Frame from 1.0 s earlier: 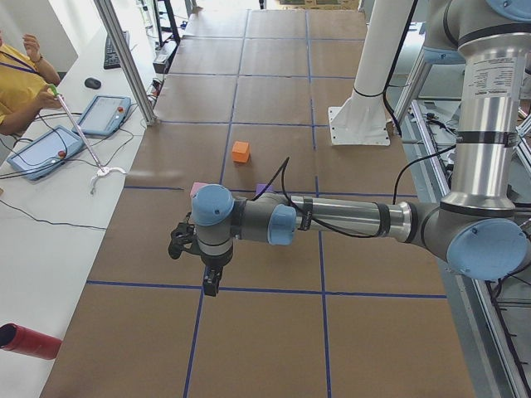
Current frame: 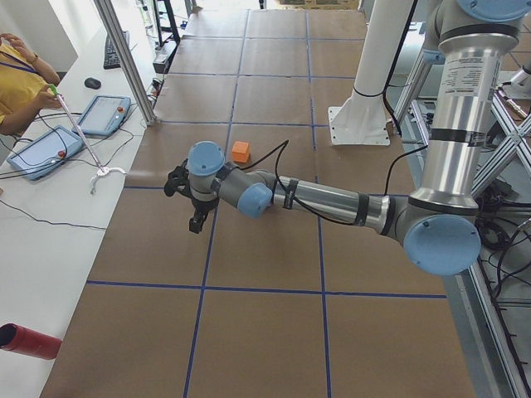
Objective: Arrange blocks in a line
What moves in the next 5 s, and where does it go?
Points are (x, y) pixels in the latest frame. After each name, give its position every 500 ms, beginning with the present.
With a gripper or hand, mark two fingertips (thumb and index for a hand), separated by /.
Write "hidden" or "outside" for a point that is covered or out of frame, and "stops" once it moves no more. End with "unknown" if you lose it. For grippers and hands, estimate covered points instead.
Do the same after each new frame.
orange block: (241, 152) (241, 152) (241, 152) (241, 152) (241, 152) (239, 157) (230, 180) (227, 192) (227, 197) stops
black robot gripper: (194, 232)/(199, 222) (208, 188)/(211, 180) (220, 158)/(222, 151) (227, 158)/(229, 151) (235, 158)/(236, 150) (238, 164)/(239, 155) (229, 187)/(231, 177) (225, 199)/(227, 189) (226, 203)/(227, 193) (210, 210)/(212, 201) (196, 224)/(199, 215)

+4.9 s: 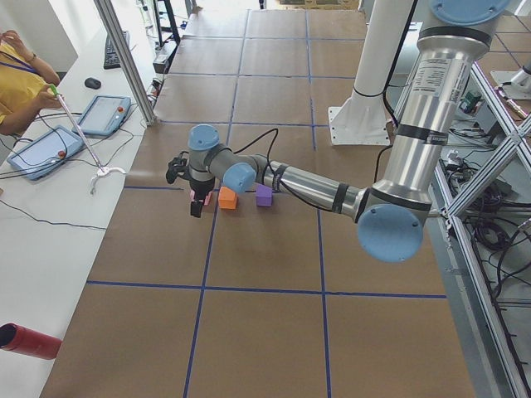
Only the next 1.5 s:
black robot gripper: (195, 216)/(198, 207) (200, 255)/(203, 245) (204, 293)/(207, 282) (203, 290)/(207, 279)
human hand on the left: (7, 41)/(2, 35) (10, 43)/(5, 36) (13, 46)/(8, 37) (24, 46)/(20, 39)

